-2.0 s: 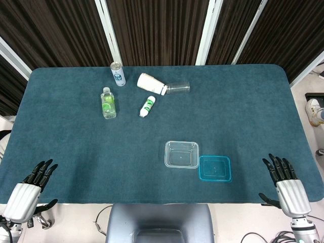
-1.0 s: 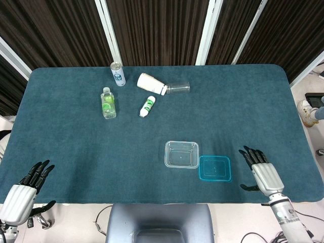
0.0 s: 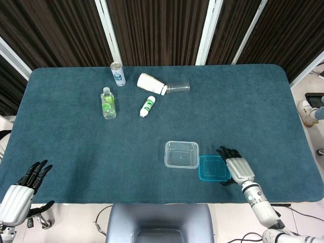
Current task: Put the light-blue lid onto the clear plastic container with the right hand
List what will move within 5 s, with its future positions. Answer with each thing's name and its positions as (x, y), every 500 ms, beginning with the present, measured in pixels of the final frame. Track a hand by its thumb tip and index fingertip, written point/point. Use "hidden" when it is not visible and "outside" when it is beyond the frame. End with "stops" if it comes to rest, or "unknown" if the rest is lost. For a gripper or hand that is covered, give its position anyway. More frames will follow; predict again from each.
light-blue plastic lid: (215, 169) (215, 169) (215, 168) (217, 165) (215, 162) (198, 158) (180, 154) (179, 154) (178, 154) (179, 154) (182, 154)
right robot hand: (220, 182)/(216, 150) (216, 183)/(212, 151) (214, 182)/(211, 151) (217, 179)/(215, 149) (214, 177)/(212, 147) (198, 173)/(194, 142) (180, 170)/(176, 140) (178, 169)/(175, 138) (178, 168)/(174, 136) (179, 168)/(176, 136) (181, 168)/(178, 136)

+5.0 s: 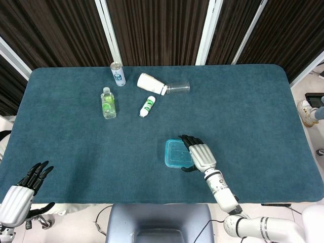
right robot hand: (181, 168)/(178, 136) (183, 168)/(180, 136) (184, 168)/(182, 137) (187, 170)/(184, 138) (188, 166)/(184, 141) (185, 160)/(181, 148) (184, 159)/(180, 148) (185, 159)/(181, 149) (186, 157)/(182, 149) (184, 157)/(179, 146) (175, 158)/(169, 147)

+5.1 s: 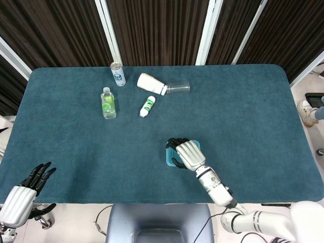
right robot hand: (173, 158)/(167, 147) (170, 157)/(164, 147) (172, 153)/(165, 147) (175, 158)/(168, 148) (176, 167)/(168, 155) (176, 175)/(167, 164) stops

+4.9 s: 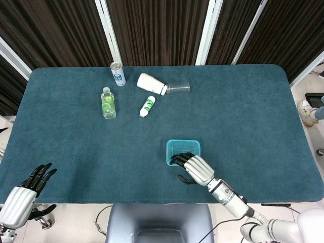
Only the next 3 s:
right robot hand: (179, 175)/(170, 164) (171, 179)/(162, 168) (169, 180)/(160, 169) (172, 178)/(163, 167) (176, 175)/(168, 163) (208, 177)/(200, 147) (252, 183)/(254, 149)

